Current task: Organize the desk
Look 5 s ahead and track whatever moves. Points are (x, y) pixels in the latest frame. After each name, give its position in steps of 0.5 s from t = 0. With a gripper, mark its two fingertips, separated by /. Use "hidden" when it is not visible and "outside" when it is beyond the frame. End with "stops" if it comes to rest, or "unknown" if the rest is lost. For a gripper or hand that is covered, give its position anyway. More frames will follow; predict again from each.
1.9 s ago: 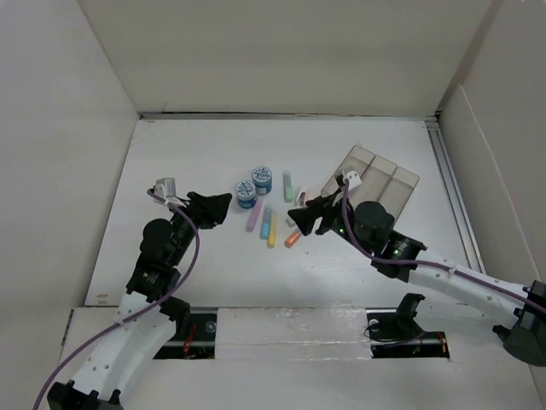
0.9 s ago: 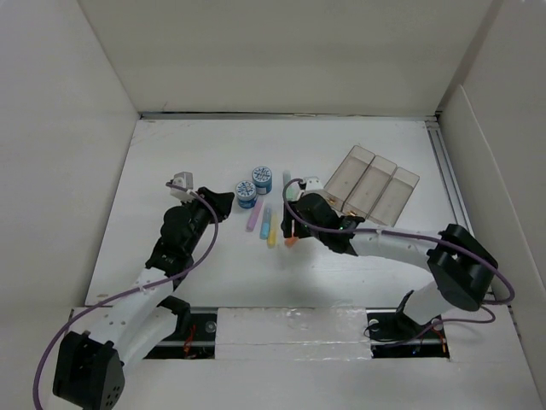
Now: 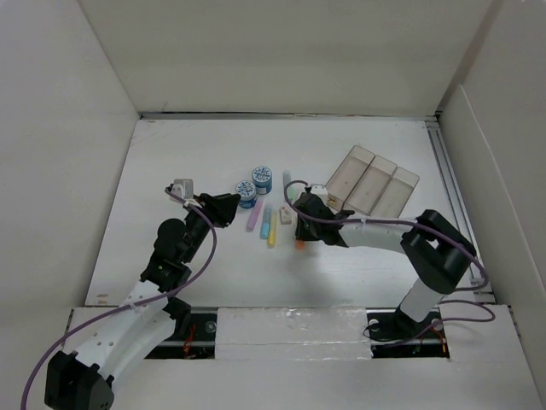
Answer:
orange highlighter: (301, 233) (341, 198) (367, 186) (359, 195) (363, 198) (360, 196) (358, 195) (358, 195) (358, 195) (358, 195) hidden
yellow highlighter: (272, 230) (272, 230) (272, 230) (272, 230) (273, 230) (277, 229) (283, 228) (340, 192) (369, 187) (369, 197) hidden
robot's right gripper: (297, 233)/(304, 233) (323, 202)/(330, 203) (368, 182)/(374, 186) (347, 179)/(347, 179) (268, 227)/(284, 223) (272, 227)/(282, 225) (276, 228)/(282, 227) (309, 186)/(315, 187) (369, 182)/(374, 185) (369, 177)/(376, 181) (285, 185)/(298, 185)

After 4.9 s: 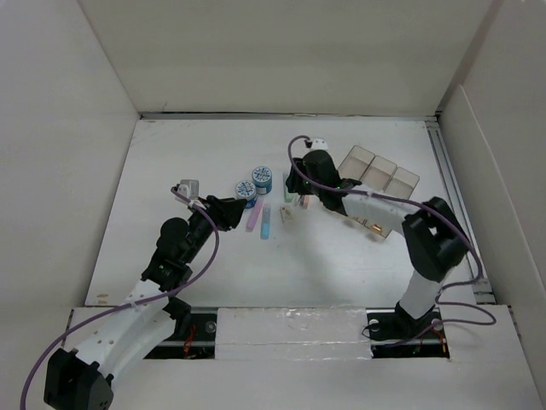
green highlighter: (288, 186) (290, 186) (297, 181) (323, 150) (357, 169) (361, 188) hidden (357, 192) (357, 192) hidden (357, 192)
blue highlighter: (265, 221) (265, 221) (265, 221) (265, 221) (265, 221) (265, 221) (265, 221) (265, 221) (268, 221) (303, 186) (348, 182)
robot's left gripper: (234, 198)/(245, 199) (234, 197)/(245, 199) (234, 197)/(245, 199) (234, 197)/(245, 199) (236, 198)/(247, 199) (235, 198)/(245, 198) (233, 197)/(244, 197) (204, 196)/(214, 192) (207, 200)/(217, 196) (209, 200)/(219, 196) (212, 200)/(222, 196)
robot's right gripper: (288, 181)/(300, 181) (284, 184)/(296, 183) (286, 189)/(291, 189) (301, 162)/(307, 163) (358, 181)/(363, 184) (362, 183)/(369, 188) (355, 185)/(355, 185) (258, 220)/(275, 217) (266, 222)/(270, 221) (289, 197)/(295, 197) (369, 179)/(373, 182)

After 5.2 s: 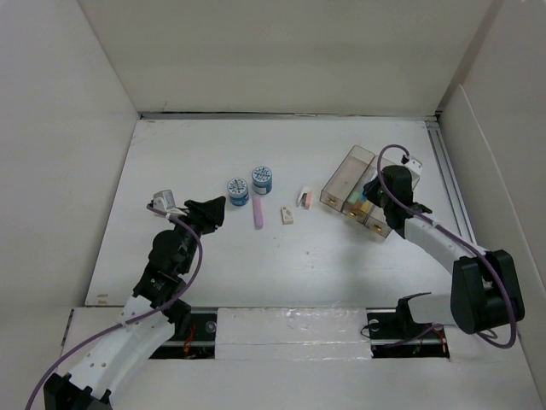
blue highlighter: (369, 186) (363, 200) stops
purple highlighter: (257, 211) (257, 211) (257, 211) hidden (286, 178) (364, 176) (368, 186) (370, 201) stops
robot's left gripper: (212, 200)/(223, 196) (213, 200)/(223, 197) (199, 198)/(208, 193) (206, 200)/(216, 195) (207, 200)/(217, 196) (217, 202)/(228, 198) (221, 202)/(232, 199) stops
robot's right gripper: (367, 185)/(371, 188) (354, 179)/(355, 180) (253, 216)/(269, 212) (258, 217)/(263, 215) (279, 196)/(285, 196) (359, 181)/(364, 185) (359, 186)/(370, 193) (322, 185)/(323, 185) (278, 222)/(296, 218) (282, 211)/(290, 210) (309, 173)/(318, 174)

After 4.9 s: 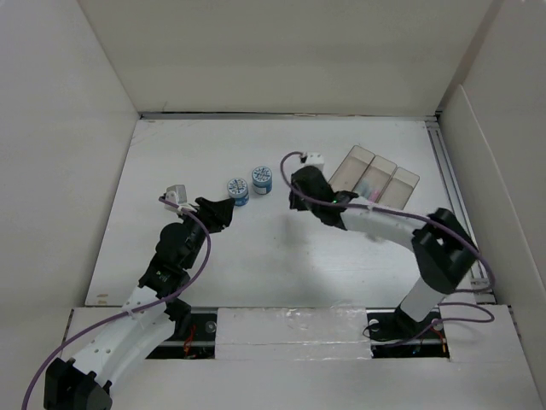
pink and white mini stapler: hidden hidden (305, 197) (305, 197) hidden hidden (308, 168) hidden hidden hidden (338, 185)
robot's left gripper: (221, 201)/(232, 198) (222, 201)/(233, 198) (222, 201)/(233, 199) (223, 201)/(234, 199) (223, 201)/(234, 199) (222, 201)/(234, 199) (223, 201)/(234, 199) (222, 202)/(236, 199) (222, 202)/(236, 199) (222, 202)/(235, 199) (208, 197)/(220, 194)
robot's right gripper: (292, 196)/(300, 196) (339, 170)/(346, 173) (335, 169)/(351, 176) (299, 197)/(317, 199) (295, 204)/(314, 206) (296, 198)/(305, 199) (300, 188)/(309, 189) (344, 171)/(352, 174) (338, 171)/(355, 179) (276, 180)/(296, 178) (256, 195)/(278, 189)

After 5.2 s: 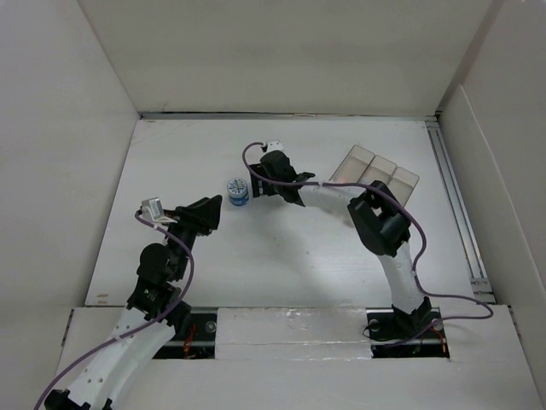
blue jar with patterned lid: (262, 180) (268, 173) (318, 157) hidden (395, 187) (400, 181) (402, 180) (403, 179) (403, 177) (400, 185) (397, 189)
robot's left gripper: (207, 197)/(219, 195) (216, 200)/(228, 198) (219, 201)/(232, 198) stops
robot's right gripper: (254, 188)/(276, 183) (259, 176)/(278, 174) (349, 170)/(368, 178) (383, 195)/(400, 208) (395, 173)/(410, 188) (399, 172)/(414, 187) (403, 173)/(417, 188) (400, 173)/(414, 188) (402, 168)/(416, 183) (400, 173)/(417, 191) (374, 155)/(374, 155)

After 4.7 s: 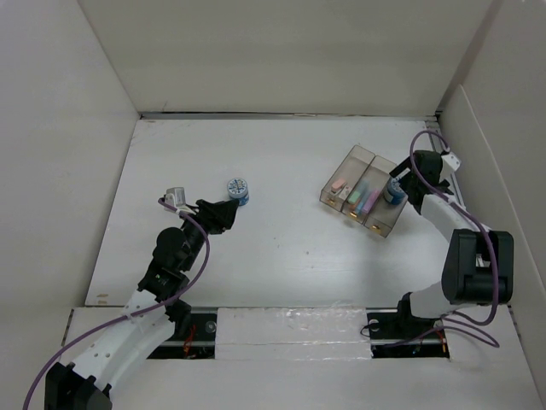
blue jar with patterned lid: (238, 191) (238, 191) (243, 189) (249, 187) (264, 180) hidden (387, 207) (387, 209) (386, 208) hidden (386, 211)
robot's left gripper: (224, 201)/(236, 199) (214, 198)/(224, 197) (200, 201)/(210, 198) (200, 202)/(210, 198) (204, 201)/(213, 198) (233, 206)/(244, 204) (232, 204)/(244, 202) (232, 203)/(243, 202) (232, 203)/(243, 202) (233, 204)/(245, 203) (249, 207)/(262, 209)
robot's right gripper: (399, 172)/(417, 191) (324, 155)/(330, 157) (232, 203)/(255, 192) (231, 193)/(249, 185) (264, 177)/(282, 175) (386, 179)/(402, 191) (382, 198)/(397, 211) (382, 201)/(397, 214) (381, 200)/(400, 215) (355, 179)/(379, 191) (292, 232)/(304, 209)

